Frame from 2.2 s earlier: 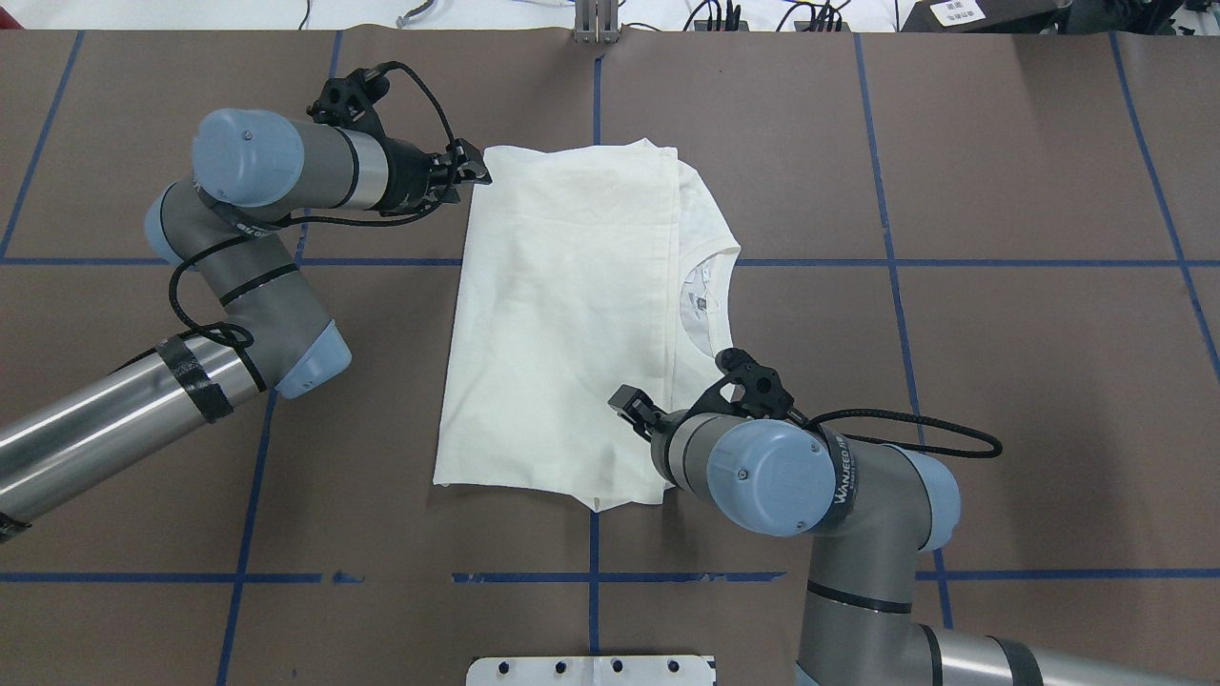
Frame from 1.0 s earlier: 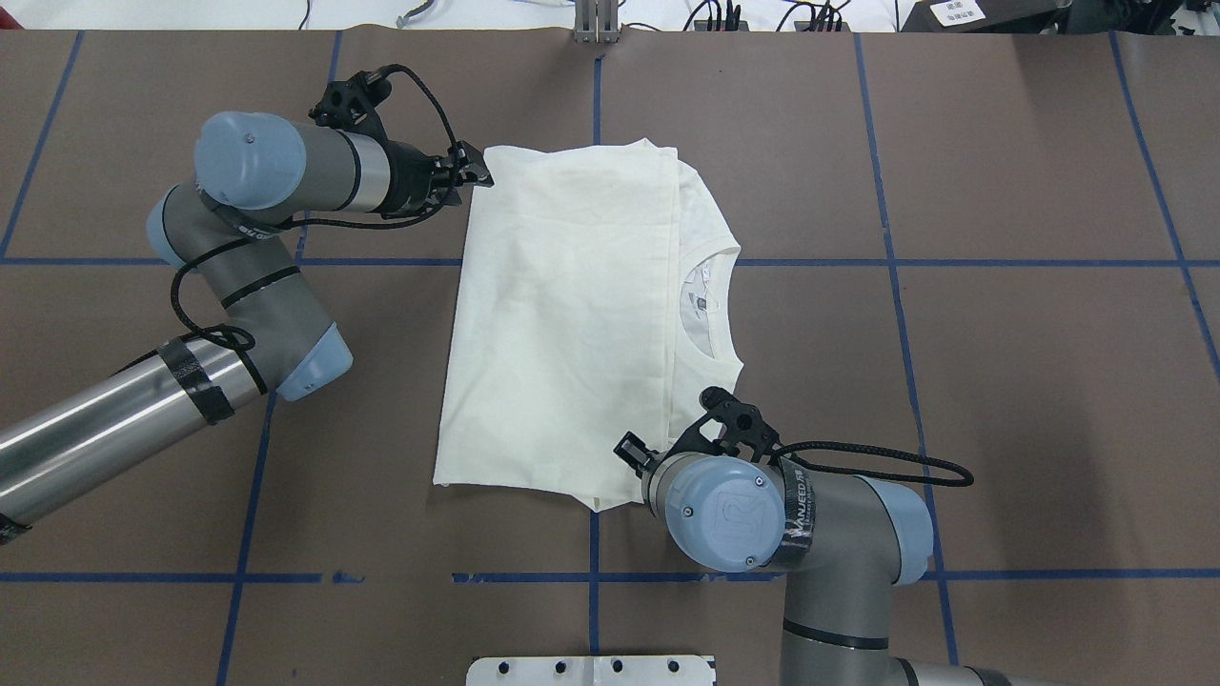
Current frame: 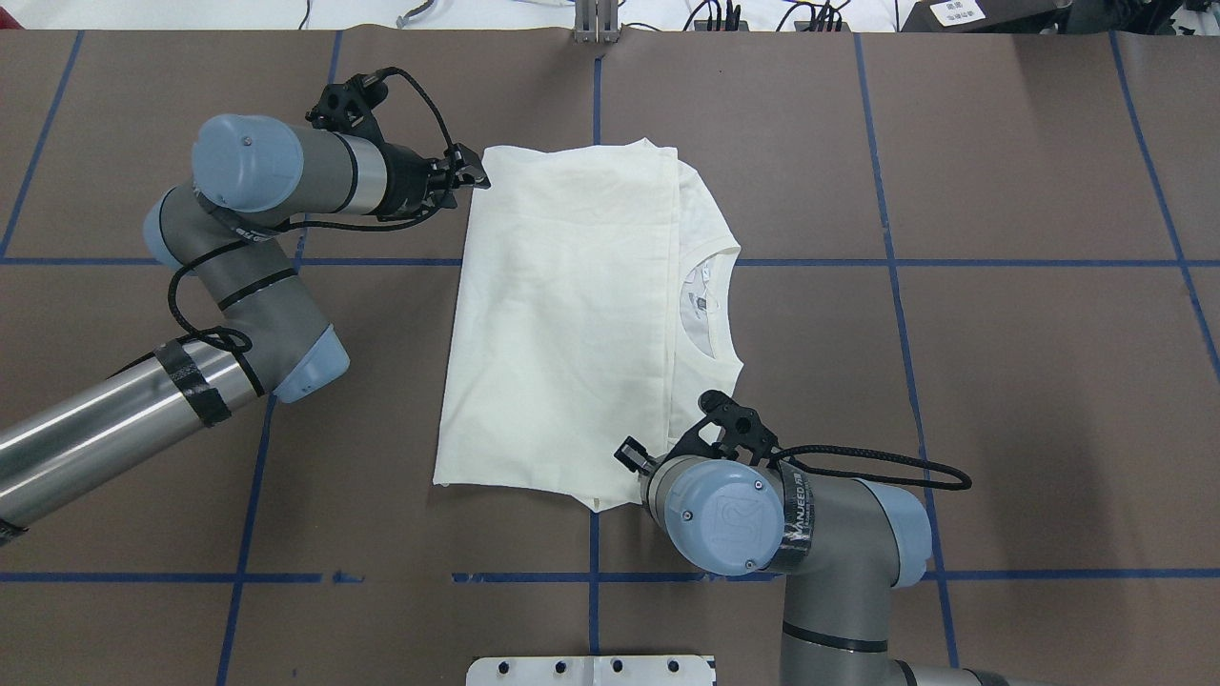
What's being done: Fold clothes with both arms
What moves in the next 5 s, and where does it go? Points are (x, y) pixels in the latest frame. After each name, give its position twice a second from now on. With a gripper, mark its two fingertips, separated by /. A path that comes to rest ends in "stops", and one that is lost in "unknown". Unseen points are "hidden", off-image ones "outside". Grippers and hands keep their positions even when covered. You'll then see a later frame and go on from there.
white T-shirt: (581, 320) (581, 320) (582, 321) (592, 328) (601, 335) (604, 337) (604, 337) (606, 339) (622, 376) (635, 396) (635, 358)
robot's left gripper: (457, 198)/(487, 180) (455, 199)/(486, 181) (459, 199)/(490, 180) (476, 305)/(509, 281) (473, 450)/(511, 422) (468, 486)/(507, 457) (464, 505)/(501, 479) (488, 498)/(489, 497) (500, 532)/(502, 531) (509, 507)/(510, 506) (504, 357)/(505, 356)
robot's right gripper: (645, 469)/(670, 489) (656, 476)/(657, 477) (661, 473)/(662, 473) (685, 480)/(686, 481) (691, 484)/(692, 485) (692, 485)/(693, 485) (692, 486)/(693, 486) (695, 486)/(696, 486) (723, 527)/(724, 527) (739, 486)/(740, 487) (718, 348)/(719, 349)

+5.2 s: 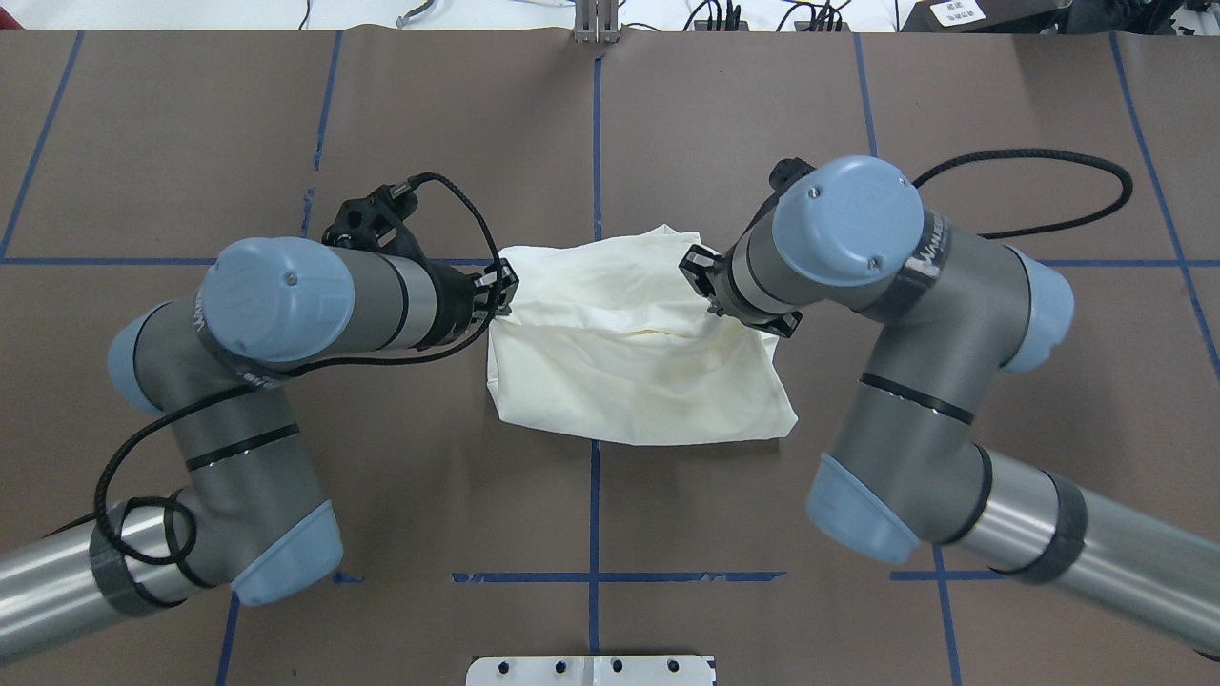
white T-shirt: (635, 343) (630, 323) (629, 309) (628, 306) (627, 301) (627, 301) (627, 301) (627, 303) (623, 313) (616, 328) (614, 335)
robot's left gripper: (503, 307)/(504, 305) (506, 254)/(507, 253) (508, 238)/(510, 238) (513, 228)/(516, 226) (480, 231)/(518, 205) (477, 259)/(489, 252) (502, 289)/(502, 289) (527, 323)/(527, 323) (553, 388)/(553, 388) (534, 423)/(534, 423) (509, 421)/(510, 421)
robot's right gripper: (715, 307)/(716, 307) (697, 245)/(697, 245) (701, 215)/(704, 217) (701, 183)/(708, 187) (690, 203)/(690, 203) (676, 222)/(677, 222) (668, 246)/(668, 247) stops

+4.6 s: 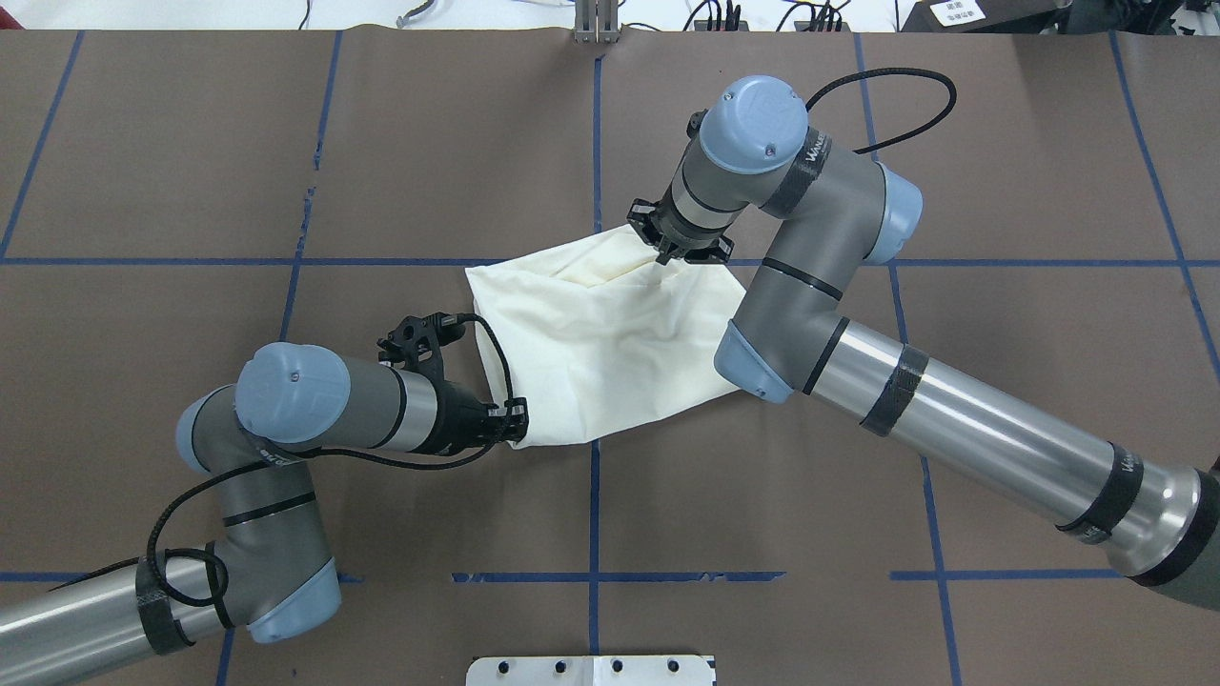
robot's left gripper: (530, 430)/(531, 430) (501, 407)/(502, 407) (528, 371)/(529, 371) (530, 359)/(531, 359) (490, 353)/(491, 353) (460, 363)/(461, 363) (513, 344)/(514, 344) (548, 412)/(548, 412) (528, 428)/(529, 428) (494, 439)/(494, 439) (439, 441)/(439, 441)
robot's right gripper: (663, 258)/(663, 258) (666, 248)/(666, 248) (686, 226)/(686, 226) (699, 226)/(699, 226) (701, 227)/(701, 228) (706, 227)/(706, 227) (736, 222)/(736, 223) (741, 225)/(742, 225) (742, 226)/(742, 226) (741, 225)/(741, 226) (774, 215)/(774, 215)

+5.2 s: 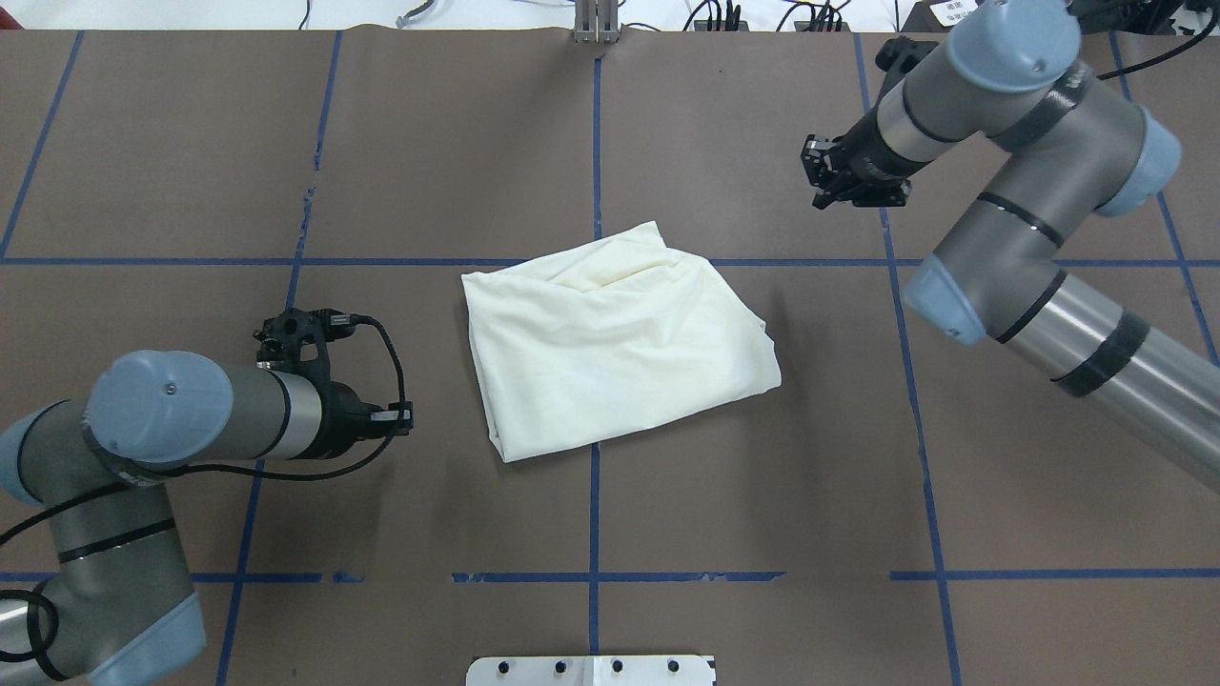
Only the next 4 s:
robot's left gripper: (404, 423)/(404, 423) (271, 346)/(272, 346) (48, 257)/(55, 259) outside outside outside outside outside outside
robot's right gripper: (825, 200)/(825, 201) (1039, 154)/(1039, 154) (1218, 149)/(1218, 149) outside outside outside (1213, 178)/outside (1218, 192)/outside outside

